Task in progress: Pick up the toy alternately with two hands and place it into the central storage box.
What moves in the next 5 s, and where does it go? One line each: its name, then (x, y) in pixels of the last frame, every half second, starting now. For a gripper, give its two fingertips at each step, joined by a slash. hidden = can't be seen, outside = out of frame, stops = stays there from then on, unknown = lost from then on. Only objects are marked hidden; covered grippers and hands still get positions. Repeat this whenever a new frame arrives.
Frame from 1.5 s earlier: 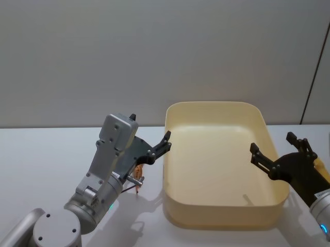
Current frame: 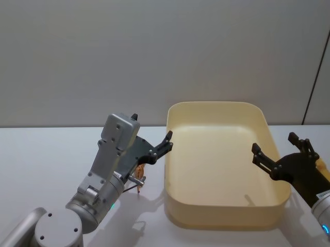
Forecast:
yellow toy animal: (323, 180) (323, 180) (323, 180) (323, 180) (323, 180) (323, 180) (323, 180) (323, 180) (321, 176) (319, 159) (302, 136)
right gripper: (255, 145)/(291, 134) (263, 145)/(300, 135) (271, 146)/(309, 137) (290, 149)/(324, 142) (318, 162)/(329, 156) (314, 172)/(329, 167) (311, 180)/(329, 174) (313, 181)/(329, 176) (316, 178)/(329, 174) (314, 162)/(329, 159) (296, 130)/(315, 125)

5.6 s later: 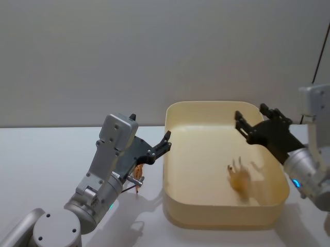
yellow toy animal: (239, 178) (246, 185) (252, 191) stops
black toy animal: hidden hidden hidden hidden hidden hidden hidden hidden hidden (327, 140) (292, 122)
right gripper: (238, 113)/(263, 105) (262, 113)/(293, 107) (287, 114)/(322, 108) outside outside outside outside outside outside (323, 150)/(329, 144) (287, 132)/(299, 124)

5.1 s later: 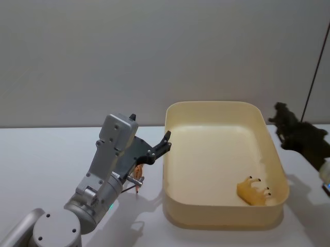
black toy animal: (284, 118) (262, 135) (240, 152) stops
orange toy tiger: (139, 165) (139, 165) (139, 165) (139, 165) (139, 165) (139, 165) (139, 165) (138, 162) (136, 158) (134, 153) (135, 139)
left gripper: (134, 115)/(169, 132) (134, 115)/(169, 132) (134, 115)/(169, 132) (132, 123)/(167, 139) (130, 132)/(164, 146) (130, 140)/(163, 154) (127, 148)/(158, 160) (124, 152)/(151, 161) (124, 152)/(145, 160) (124, 153)/(138, 158) (126, 140)/(138, 144)
right gripper: (278, 127)/(291, 119) (253, 123)/(276, 116) (227, 120)/(260, 113) (226, 120)/(259, 112) stops

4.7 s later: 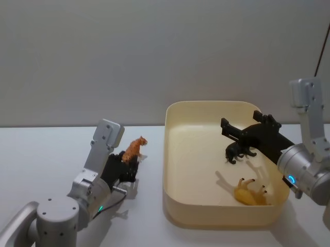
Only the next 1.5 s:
orange toy tiger: (133, 151) (137, 131) (164, 116) (178, 142)
left gripper: (124, 153)/(136, 157) (127, 131)/(140, 136) (154, 115)/(165, 121) (170, 103)/(187, 114)

